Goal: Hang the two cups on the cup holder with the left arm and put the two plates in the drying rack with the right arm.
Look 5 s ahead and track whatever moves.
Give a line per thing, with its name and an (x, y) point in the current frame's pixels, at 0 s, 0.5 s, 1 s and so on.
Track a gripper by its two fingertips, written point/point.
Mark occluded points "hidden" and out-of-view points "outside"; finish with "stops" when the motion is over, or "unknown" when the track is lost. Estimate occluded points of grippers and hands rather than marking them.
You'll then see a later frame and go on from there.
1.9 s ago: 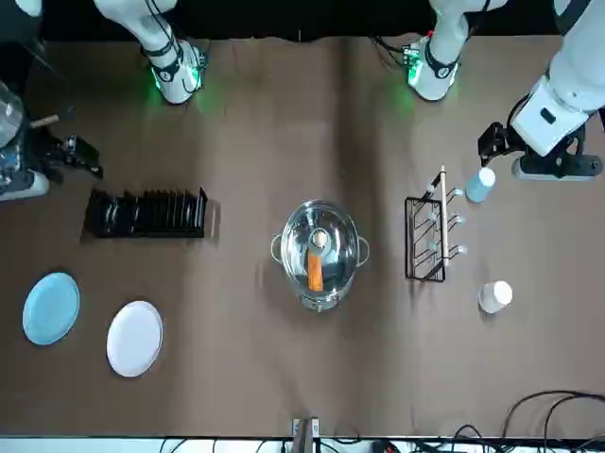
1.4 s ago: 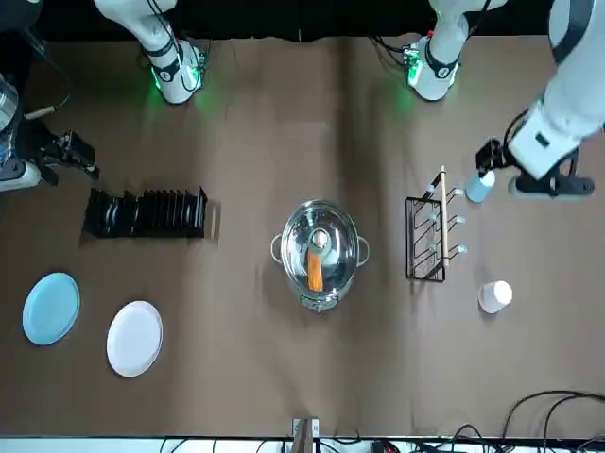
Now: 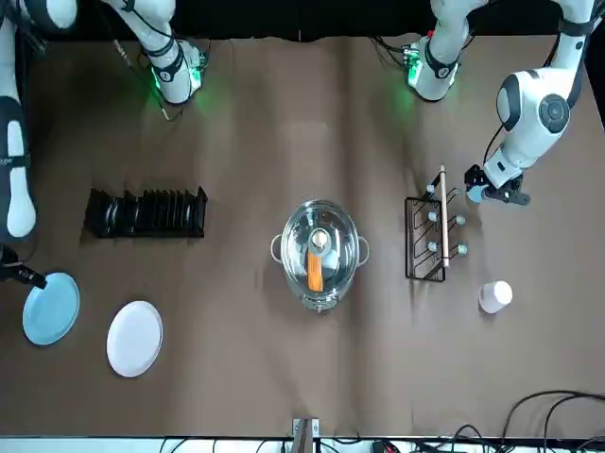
light blue plate: (51, 309) (51, 309) (51, 309) (54, 305) (62, 301) (65, 286) (56, 245) (70, 206) (80, 205) (90, 205) (98, 206)
light blue cup: (480, 185) (480, 185) (480, 185) (480, 185) (479, 188) (487, 198) (501, 208) (489, 214) (479, 216) (469, 218) (462, 222)
left gripper: (45, 284)/(0, 304) (28, 278)/(0, 298) (42, 284)/(2, 302) (44, 286)/(38, 289) (44, 288)/(39, 291) (38, 274)/(34, 280) (27, 240)/(24, 247) (55, 203)/(51, 210) (64, 206)/(61, 212) (74, 208)/(70, 214) (82, 211)/(78, 217)
right gripper: (467, 187)/(484, 195) (468, 182)/(486, 190) (475, 176)/(492, 182) (473, 176)/(488, 184) (474, 179)/(487, 186) (481, 188)/(495, 195) (492, 199)/(508, 208) (476, 204)/(485, 211) (467, 208)/(476, 215) (458, 212)/(467, 219) (452, 216)/(460, 223)

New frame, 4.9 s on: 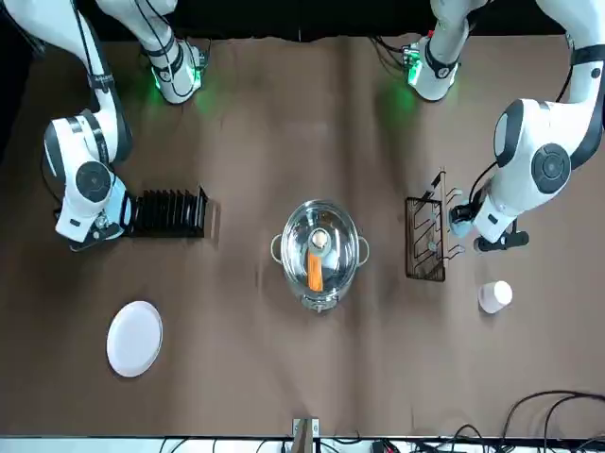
white plate: (134, 339) (134, 339) (134, 339) (134, 339) (134, 339) (134, 339) (135, 339) (135, 330) (130, 303) (117, 263) (94, 221)
white cup: (495, 296) (495, 296) (495, 296) (495, 296) (495, 296) (495, 296) (496, 298) (496, 299) (497, 300) (498, 295) (493, 270)
left gripper: (81, 210)/(78, 216) (84, 213)/(81, 218) (85, 215)/(70, 225) (107, 247)/(90, 254) (122, 287)/(105, 291) (125, 312)/(113, 315) (126, 320)/(118, 324) (121, 314)/(116, 318) (110, 290)/(106, 296) (93, 256)/(89, 263) (78, 222)/(74, 228)
right gripper: (452, 215)/(460, 223) (453, 218)/(460, 224) (478, 224)/(481, 237) (502, 238)/(504, 252) (508, 254)/(509, 268) (501, 267)/(513, 285) (494, 278)/(516, 299) (488, 286)/(510, 304) (488, 293)/(508, 301) (487, 291)/(501, 295) (482, 270)/(487, 278)

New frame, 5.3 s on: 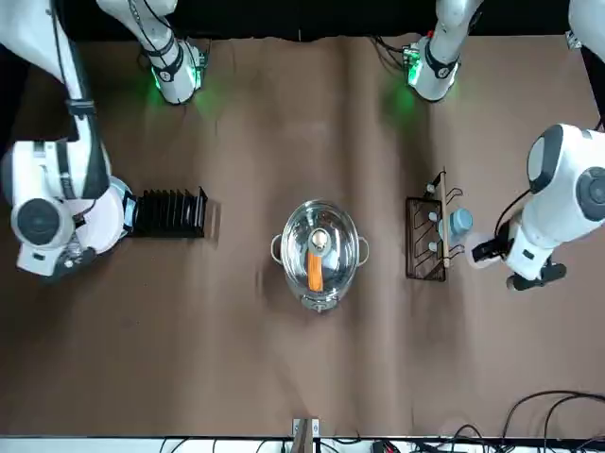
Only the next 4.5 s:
white plate: (89, 216) (104, 214) (117, 208) hidden hidden (124, 207) stops
white cup: (484, 249) (472, 250) (465, 248) (462, 251) stops
left gripper: (84, 219)/(79, 226) (94, 220)/(90, 226) (105, 214)/(100, 220) (113, 213)/(107, 219) (116, 211)/(101, 220) (115, 207)/(97, 219) (117, 204)/(109, 218) (121, 190)/(121, 208) (123, 157)/(124, 179) (115, 135)/(117, 159)
right gripper: (473, 252)/(477, 260) (462, 252)/(466, 260) (452, 246)/(457, 255) (450, 247)/(455, 255) (452, 253)/(457, 263) (454, 246)/(460, 262) (449, 234)/(456, 250) (462, 201)/(467, 218) (490, 152)/(490, 171) (488, 146)/(489, 165)

